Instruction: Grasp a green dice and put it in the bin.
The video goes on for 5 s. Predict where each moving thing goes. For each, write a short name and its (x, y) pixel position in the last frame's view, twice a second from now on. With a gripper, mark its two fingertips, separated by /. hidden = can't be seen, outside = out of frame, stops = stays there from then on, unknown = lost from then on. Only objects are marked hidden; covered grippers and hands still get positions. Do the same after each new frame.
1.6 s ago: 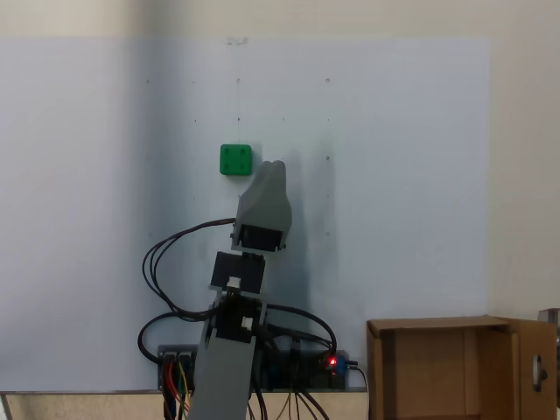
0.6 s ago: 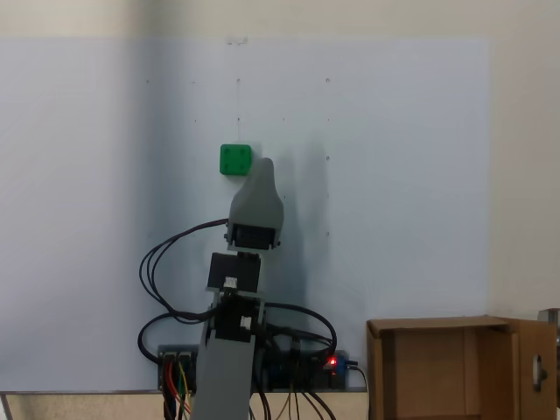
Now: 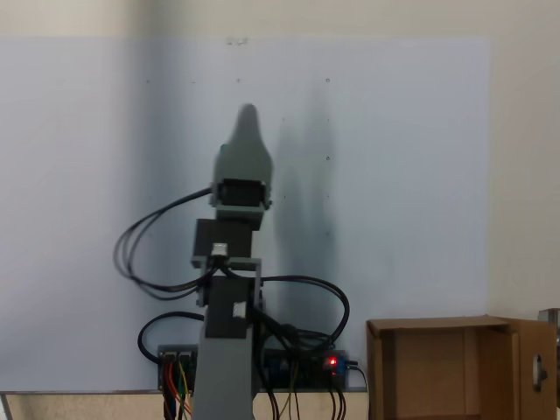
gripper: (251, 108)/(245, 132) (247, 146)/(238, 186) (251, 178)/(238, 223) (246, 156)/(235, 201) (243, 135)/(232, 181) (236, 140)/(227, 185) (240, 138)/(231, 181) (244, 139)/(234, 181) (241, 143)/(233, 180) (239, 160)/(234, 181) (235, 140)/(230, 164)

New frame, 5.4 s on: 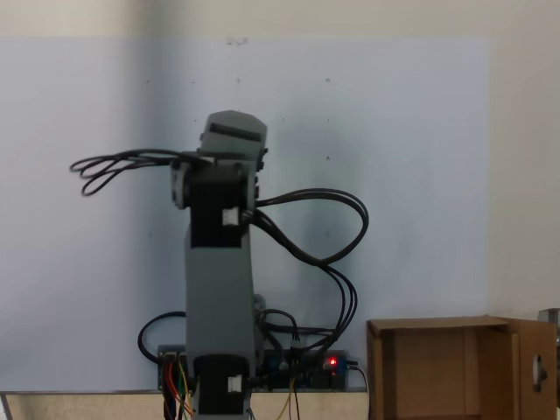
green dice: hidden hidden (433, 335) (440, 351) hidden hidden hidden (449, 350) stops
gripper: (238, 130)/(232, 156) (336, 159)/(319, 179) (445, 301)/(417, 305) (472, 365)/(444, 363) (520, 385)/(461, 374) (465, 155)/(412, 182) (214, 63)/(214, 116) (246, 109)/(241, 148) (254, 127)/(247, 158) (255, 133)/(249, 158) (253, 145)/(248, 160)

